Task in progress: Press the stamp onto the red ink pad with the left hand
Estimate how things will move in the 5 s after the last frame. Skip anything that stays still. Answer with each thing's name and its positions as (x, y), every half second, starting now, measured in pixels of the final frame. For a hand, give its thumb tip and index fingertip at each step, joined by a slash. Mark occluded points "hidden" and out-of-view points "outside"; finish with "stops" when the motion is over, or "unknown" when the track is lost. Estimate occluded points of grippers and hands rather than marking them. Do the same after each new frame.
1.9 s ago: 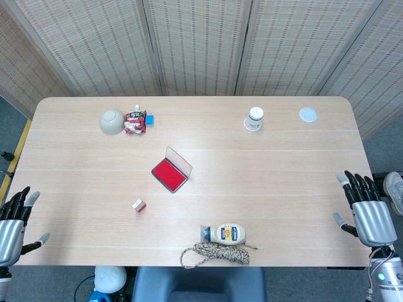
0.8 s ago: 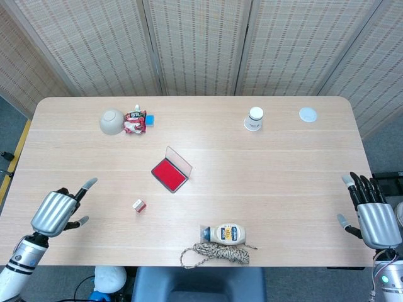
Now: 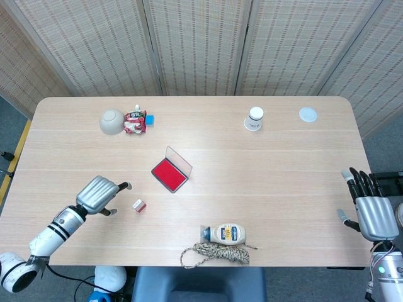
small white and red stamp: (139, 206) (139, 206) (139, 206) (138, 207) (137, 207) (135, 207) (136, 192) (149, 180) (158, 174) (169, 175) (171, 171)
left robot hand: (117, 211)/(131, 187) (125, 215)/(138, 194) (130, 213)/(140, 199) (132, 213)/(141, 200) (131, 212)/(140, 202) (129, 212)/(138, 201) (131, 197)/(138, 186) (145, 185)/(151, 173) (155, 180)/(162, 169) (166, 181)/(174, 170) (168, 176)/(174, 166)
right robot hand: (339, 210)/(343, 171) (338, 212)/(342, 172) (341, 213)/(346, 172) (344, 212)/(349, 172) (345, 212)/(352, 172) (345, 212)/(350, 171) (346, 211)/(353, 171) (351, 207)/(360, 166) (354, 205)/(364, 164) (358, 205)/(369, 164) (362, 203)/(374, 163)

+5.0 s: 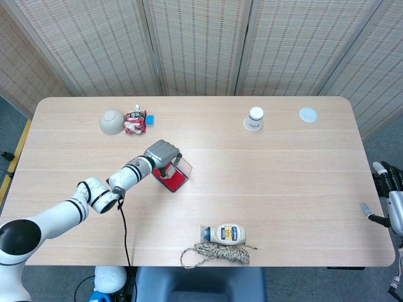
small white and red stamp: (171, 171) (169, 172) (168, 171) (167, 171) (167, 171) (162, 173) (152, 179) (149, 184) stops
left robot hand: (168, 176)/(174, 166) (166, 176)/(173, 166) (165, 176)/(172, 166) (165, 176)/(172, 166) (164, 176)/(171, 166) (159, 179)/(167, 168) (148, 184)/(155, 172) (144, 190)/(150, 177) (142, 190)/(148, 179) (141, 191)/(147, 180) (140, 191)/(150, 175)
right robot hand: (362, 203)/(374, 163) (362, 203)/(375, 162) (362, 203)/(374, 162) (362, 203)/(374, 162) (361, 203)/(373, 162) (358, 206)/(369, 165) (351, 210)/(359, 169) (353, 213)/(361, 172) stops

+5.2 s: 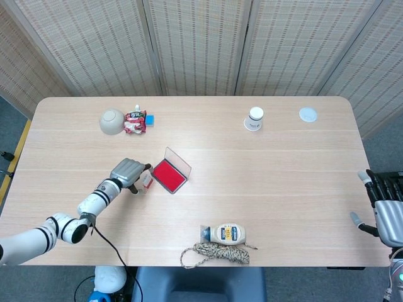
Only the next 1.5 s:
left robot hand: (140, 191)/(152, 171) (128, 188)/(136, 160) (84, 200)/(79, 160) (62, 218)/(52, 179)

